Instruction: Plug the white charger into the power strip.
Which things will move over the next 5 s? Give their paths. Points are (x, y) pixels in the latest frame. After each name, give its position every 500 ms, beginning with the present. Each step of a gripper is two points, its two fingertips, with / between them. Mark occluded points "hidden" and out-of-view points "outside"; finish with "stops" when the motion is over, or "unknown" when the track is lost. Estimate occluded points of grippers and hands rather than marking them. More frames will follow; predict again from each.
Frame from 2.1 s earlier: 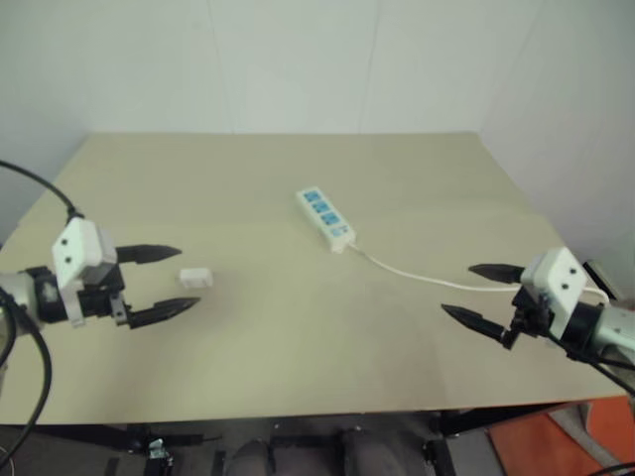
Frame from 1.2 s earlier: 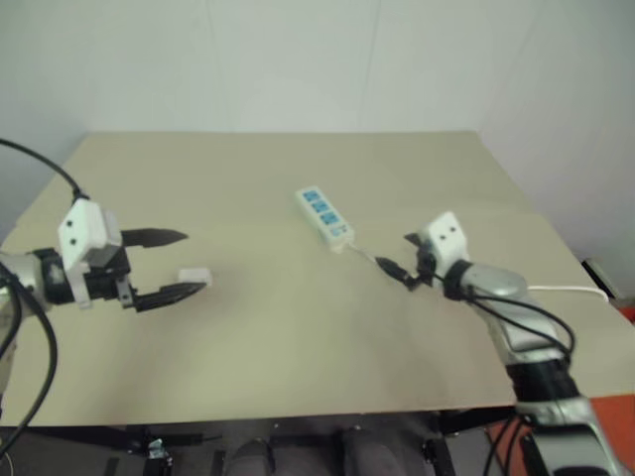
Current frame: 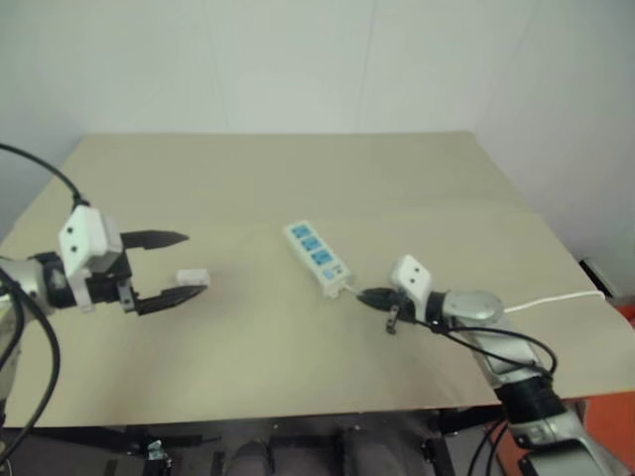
white power strip with blue sockets: (317, 259) (316, 270) (316, 270) (310, 271) (303, 272) (296, 281) (287, 316) (282, 321) stops
left gripper: (190, 238)/(208, 287) (197, 238)/(214, 286) (195, 232)/(211, 281) (195, 233)/(211, 282) (195, 234)/(210, 282) (194, 227)/(206, 277) (191, 215)/(193, 263) (195, 243)/(190, 277) (197, 256)/(190, 291) (196, 267)/(191, 297) (210, 266)/(206, 289)
right gripper: (360, 292)/(356, 297) (377, 275)/(354, 303) (352, 253)/(320, 274) (339, 265)/(310, 285) (329, 270)/(302, 292) (324, 275)/(303, 301) (318, 298)/(306, 336) (313, 303)/(302, 340) stops

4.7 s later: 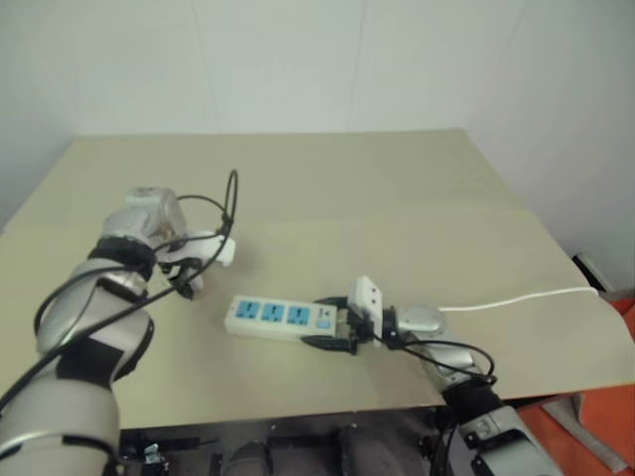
white power strip with blue sockets: (281, 319) (281, 319) (275, 323) (268, 325) stops
white charger: (187, 282) (206, 266) (246, 211) (266, 199) (265, 237) (277, 283) (283, 303) (283, 311) (282, 315) stops
left gripper: (195, 272)/(192, 300) (220, 262)/(216, 282) (262, 198)/(262, 215) (281, 175)/(284, 192) (281, 214)/(284, 230) (292, 263)/(294, 280) (298, 285)/(299, 302) (297, 294)/(298, 311) (296, 298)/(297, 315) (297, 294)/(298, 311) (298, 300)/(299, 317)
right gripper: (312, 302)/(300, 339) (312, 302)/(300, 339) (306, 302)/(296, 341) (297, 303)/(290, 342) stops

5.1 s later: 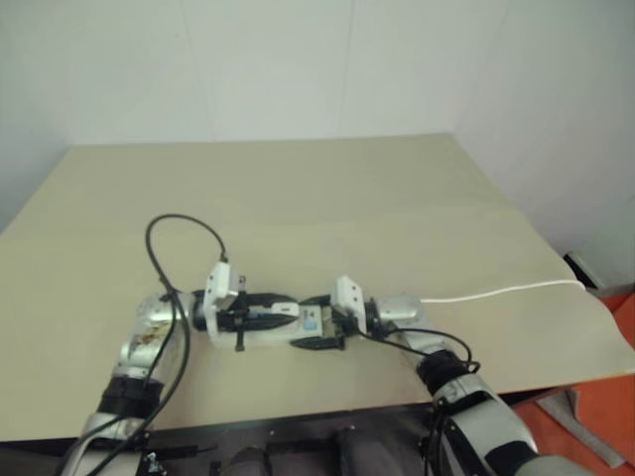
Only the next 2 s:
left gripper: (299, 301)/(300, 318) (293, 305)/(293, 323) (280, 274)/(283, 312) (258, 237)/(256, 282) (242, 233)/(241, 277)
right gripper: (296, 303)/(289, 343) (295, 305)/(287, 344) (295, 305)/(288, 345) (310, 307)/(304, 352) (359, 293)/(355, 337)

